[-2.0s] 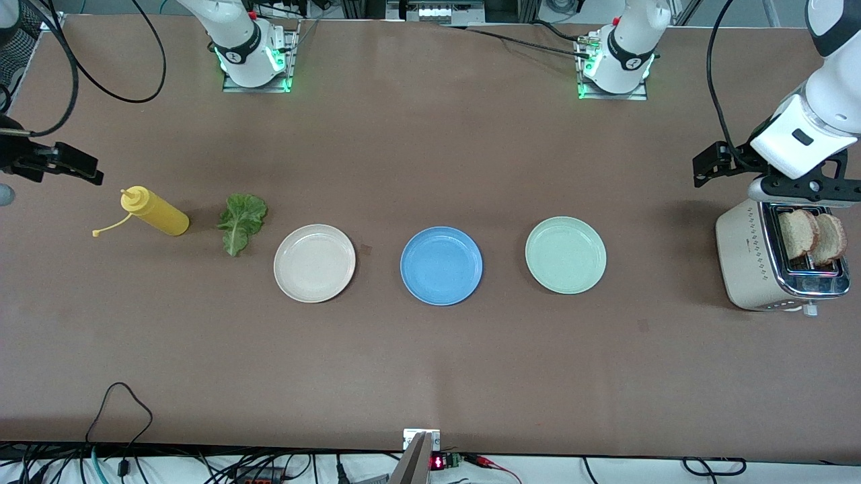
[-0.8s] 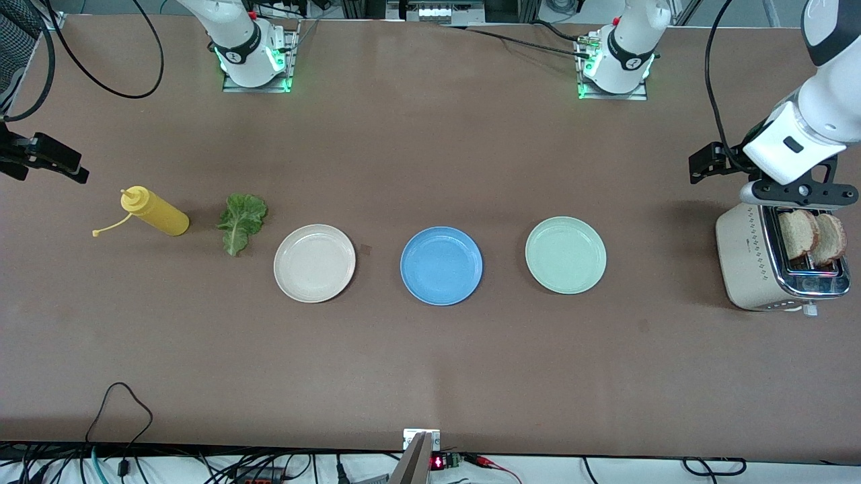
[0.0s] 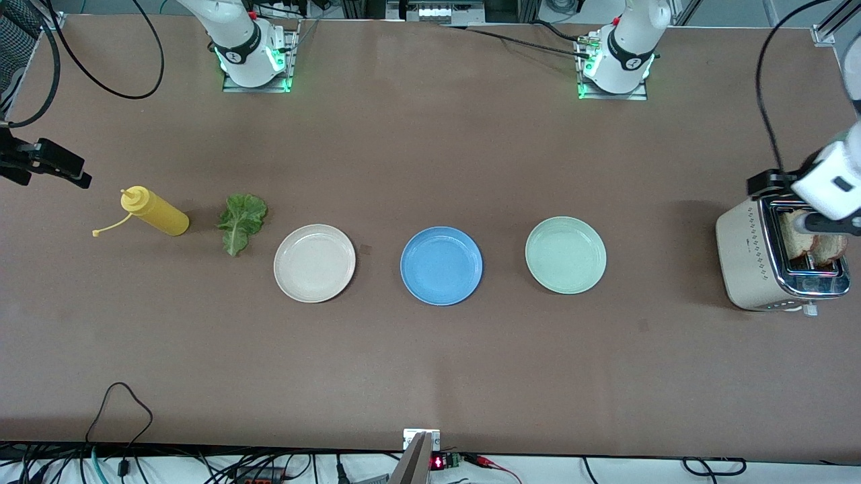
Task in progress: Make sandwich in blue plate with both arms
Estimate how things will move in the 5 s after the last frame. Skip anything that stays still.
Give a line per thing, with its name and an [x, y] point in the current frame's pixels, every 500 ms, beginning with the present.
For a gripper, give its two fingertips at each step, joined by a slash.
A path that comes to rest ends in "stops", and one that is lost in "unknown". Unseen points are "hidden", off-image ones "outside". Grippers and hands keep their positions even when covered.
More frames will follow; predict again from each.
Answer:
bread slice: [796, 235] [796, 235] [796, 235] [799, 231] [802, 225] [723, 220] [592, 215] [498, 232] [449, 251] [446, 263] [447, 269]
robot's left gripper: [754, 196]/[813, 196] [813, 207]/outside [796, 235]/[832, 239] [798, 236]/[810, 237] [814, 223]/[817, 224] [777, 214]/[780, 215] [597, 215]/[599, 217] [491, 238]/[492, 239] [463, 254]/[464, 255] [456, 262]/[458, 264] [481, 258]/[495, 275]
robot's right gripper: [30, 181]/[86, 183] [37, 187]/[92, 190] [44, 195]/[98, 198] [43, 196]/[96, 199] [54, 202]/[105, 205] [57, 203]/[108, 207] [65, 208]/[116, 210] [85, 212]/[133, 214] [96, 209]/[143, 211] [145, 221]/[190, 221] [188, 233]/[226, 235]

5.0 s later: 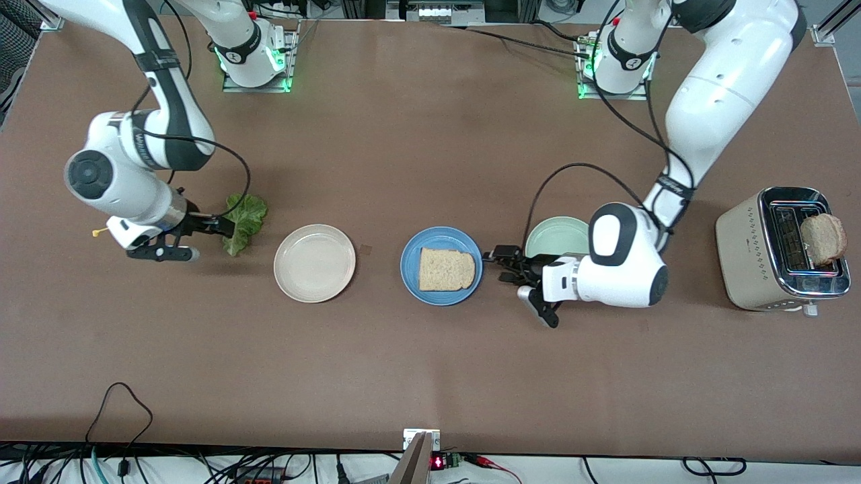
green lettuce leaf: [242, 222] [242, 222] [242, 222] [242, 222] [241, 221] [232, 217] [265, 211] [345, 221] [409, 245] [441, 258] [450, 262]
robot's left gripper: [485, 257]/[500, 275] [542, 239]/[569, 267] [616, 227]/[653, 257] [694, 198]/[743, 227] [722, 192]/[779, 204] [733, 181]/[790, 188] [718, 175]/[772, 180] [714, 173]/[768, 179] [711, 172]/[765, 179] stops
robot's right gripper: [191, 233]/[228, 235] [211, 229]/[246, 231] [216, 240]/[250, 243] [224, 243]/[245, 244] [233, 245]/[234, 245] [224, 243]/[226, 243] [243, 237]/[245, 237] [326, 241]/[327, 242] [386, 265]/[387, 267] [415, 277]/[416, 278] [425, 273]/[426, 279]

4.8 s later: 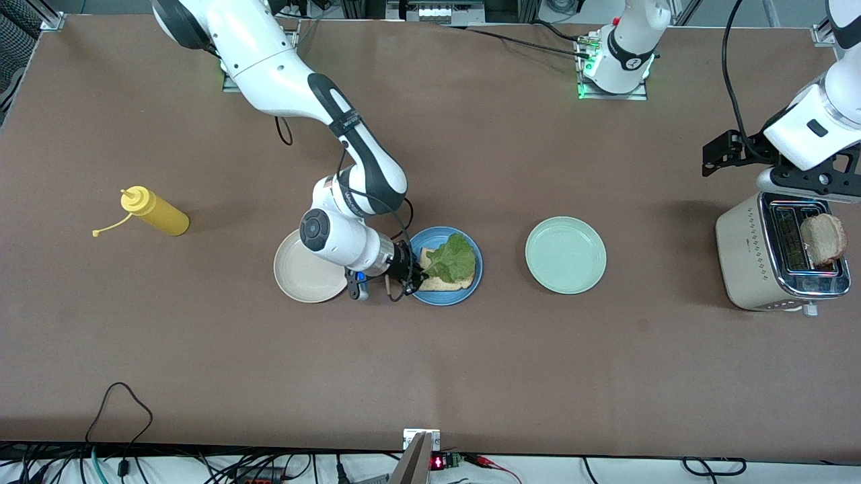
robot's right gripper: [424, 275]/[425, 277] [422, 267]/[428, 287] [392, 255]/[407, 288] [307, 233]/[338, 259] [184, 201]/[228, 215] [76, 174]/[124, 180] [49, 152]/[99, 152] outside/[35, 140] outside/[24, 148] [40, 207]/[62, 173] [95, 216]/[110, 182]

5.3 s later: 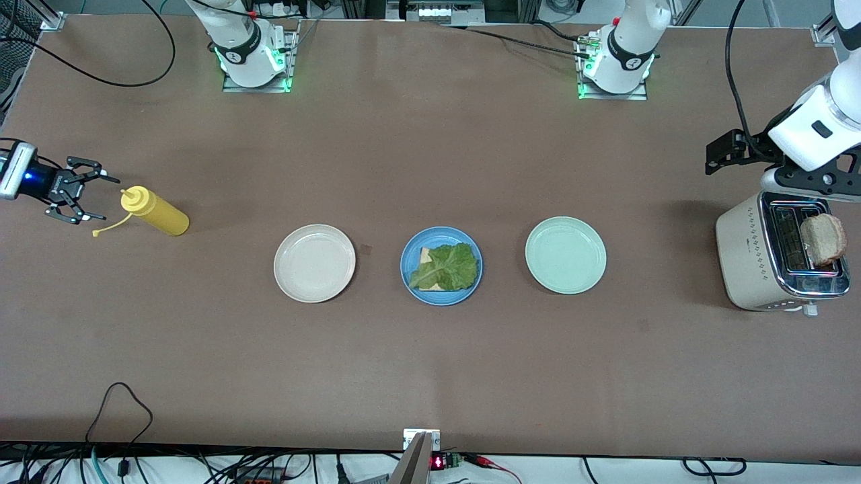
yellow mustard bottle: [156, 211] [156, 211] [156, 211] [156, 211] [156, 211] [159, 214] [164, 226] [177, 244] [224, 253] [290, 251] [355, 247]
robot's right gripper: [107, 217]/[120, 183] [130, 222]/[141, 189] [139, 225]/[149, 193] [155, 231]/[165, 198] [170, 233]/[177, 201] [180, 230]/[184, 209] [187, 245]/[190, 225] [193, 264]/[195, 244] [230, 271]/[232, 249] [288, 268]/[292, 247] [331, 259]/[336, 239]

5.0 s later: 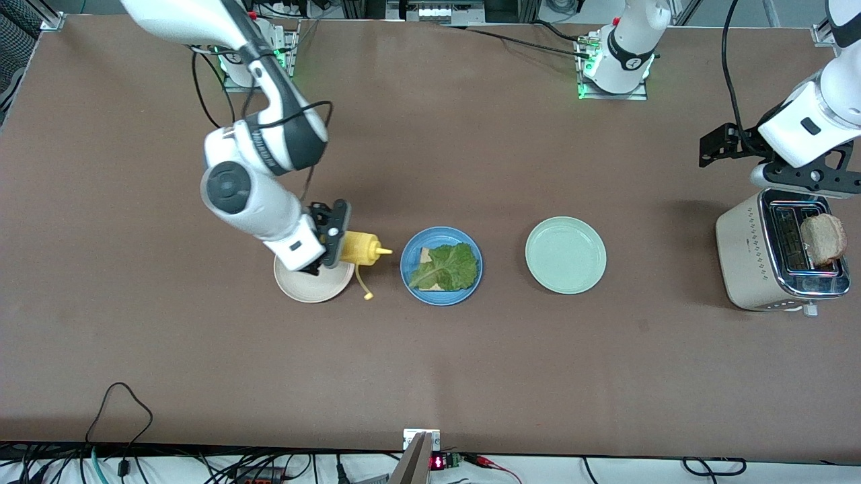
yellow mustard bottle: [351, 247] [376, 249] [344, 253] [285, 254] [184, 237] [139, 216] [147, 217] [174, 221] stops
robot's left gripper: [703, 162]/[757, 169] [703, 162]/[757, 169] [703, 162]/[757, 169] [703, 162]/[757, 169] [703, 162]/[757, 170] [702, 163]/[756, 170] [698, 166]/[751, 174] [695, 176]/[746, 183] [772, 218]/[829, 219] [825, 224]/outside [820, 238]/[857, 243]
robot's right gripper: [326, 259]/[330, 239] [357, 261]/[362, 243] [329, 276]/[336, 258] [269, 269]/[275, 248] [181, 255]/[184, 233] [152, 236]/[154, 215] [173, 233]/[175, 215] [198, 235]/[200, 217] [202, 236]/[203, 220] [190, 244]/[195, 211] [168, 235]/[171, 202]

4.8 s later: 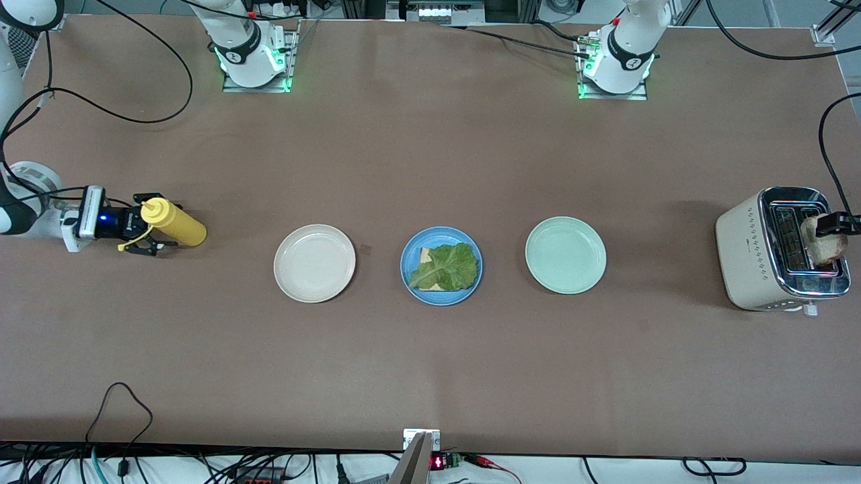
bread slice: [822, 238] [822, 238] [792, 233] [759, 229] [726, 224] [602, 218] [500, 242] [454, 261] [440, 260] [443, 264] [448, 269]
robot's left gripper: [821, 232]/outside [817, 235]/[834, 238] [846, 227]/[854, 229] outside [755, 208]/[762, 212] [610, 198]/[614, 203] [518, 241]/[520, 244] [467, 257]/[469, 259] [450, 252]/[451, 254] [467, 264]/[473, 271] [506, 256]/[523, 281]
robot's right gripper: [178, 242]/[183, 208] [134, 224]/[139, 191] [54, 207]/[63, 171] outside outside outside/[33, 117] [40, 146]/[88, 131] [62, 145]/[114, 137] [76, 170]/[128, 164] [83, 179]/[137, 172] [86, 184]/[139, 180]

